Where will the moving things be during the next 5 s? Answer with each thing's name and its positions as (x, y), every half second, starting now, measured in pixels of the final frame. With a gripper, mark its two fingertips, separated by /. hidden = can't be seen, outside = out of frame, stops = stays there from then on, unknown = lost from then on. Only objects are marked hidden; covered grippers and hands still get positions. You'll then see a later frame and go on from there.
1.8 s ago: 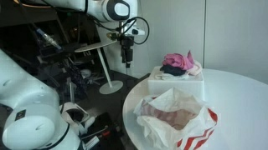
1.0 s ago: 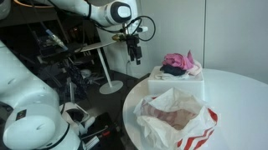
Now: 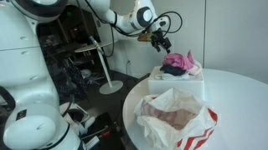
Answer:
bright pink shirt: (178, 61) (178, 61) (179, 61) (179, 61) (178, 53) (169, 46) (148, 46) (150, 65) (164, 79) (173, 86) (172, 95)
gripper: (171, 53)/(162, 52) (180, 59)/(170, 58) (180, 61)/(173, 60) (178, 62)/(176, 62) (173, 48)/(172, 47) (161, 26)/(161, 26) (142, 19)/(142, 19) (140, 36)/(140, 35) (157, 50)/(157, 49) (170, 57)/(171, 56) (171, 70)/(172, 69)

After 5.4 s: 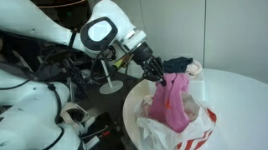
bright pink shirt: (170, 102) (159, 111) (158, 120) (162, 121) (164, 123) (164, 125) stops
white and red plastic bag: (175, 122) (173, 122) stops
gripper: (169, 84)/(170, 83) (157, 99)/(158, 98) (152, 117)/(153, 116) (170, 103)/(170, 102) (175, 116)/(175, 115) (173, 113)/(172, 108) (159, 82)/(158, 78) (148, 46)/(144, 48) (163, 41)/(155, 42) (178, 53)/(169, 52) (182, 63)/(173, 60)

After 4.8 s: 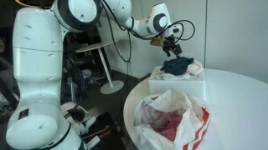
dark navy garment: (177, 66) (177, 67) (176, 66) (173, 58) (165, 44) (148, 42) (133, 61) (135, 92) (143, 87) (155, 64) (161, 76)
gripper: (180, 59)/(171, 57) (181, 65)/(174, 63) (177, 63)/(175, 62) (171, 48)/(170, 48) (160, 26)/(159, 26) (143, 19)/(143, 19) (125, 28)/(126, 27) (127, 58)/(128, 57) (135, 52)/(136, 50) (140, 27)/(140, 26) (156, 44)/(156, 42)

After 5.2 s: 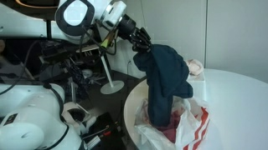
dark navy garment: (164, 82) (157, 94) (154, 110) (155, 121) (165, 117) (169, 119) (175, 117) (177, 115) (179, 113) (181, 111) (181, 111)
white and red plastic bag: (172, 122) (171, 122) (170, 123) (170, 124) (173, 124) (177, 124) (181, 123) (183, 122) (185, 120) stops
gripper: (158, 53)/(158, 51) (150, 69)/(151, 68) (150, 94)/(150, 92) (161, 108)/(161, 106) (180, 102)/(180, 101) (183, 112)/(183, 111) (191, 109)/(191, 108) (192, 102)/(191, 97) (184, 90)/(182, 81) (162, 61)/(156, 58) (160, 57)/(154, 56)

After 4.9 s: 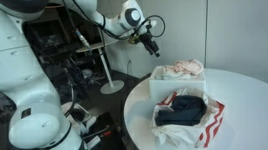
pale pink garment: (189, 67) (189, 67) (189, 67) (189, 67) (189, 67) (188, 65) (185, 53) (184, 38) (184, 40) (184, 67) (186, 87)
gripper: (160, 57)/(154, 55) (162, 59)/(156, 56) (177, 59)/(171, 56) (186, 65)/(180, 62) (190, 70)/(185, 67) (188, 68)/(186, 67) (185, 45)/(184, 45) (182, 23)/(181, 23) (178, 23)/(179, 21) (175, 48)/(177, 45) (180, 72)/(183, 70)

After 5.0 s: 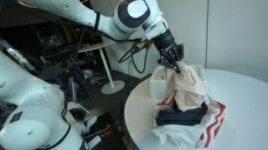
dark navy garment: (182, 112) (182, 113) (182, 115) stops
pale pink garment: (186, 87) (189, 101) (194, 108) (198, 115) (199, 115) stops
white and red plastic bag: (188, 120) (189, 120) (191, 122) (193, 123) (194, 123) stops
gripper: (180, 72)/(183, 70) (182, 89)/(184, 87) (193, 105)/(195, 104) (193, 118)/(195, 116) (200, 111)/(207, 106) (190, 75)/(196, 66) (173, 64)/(174, 58) (174, 75)/(173, 70) (176, 78)/(175, 74) (179, 77)/(178, 76) (181, 70)/(180, 69)

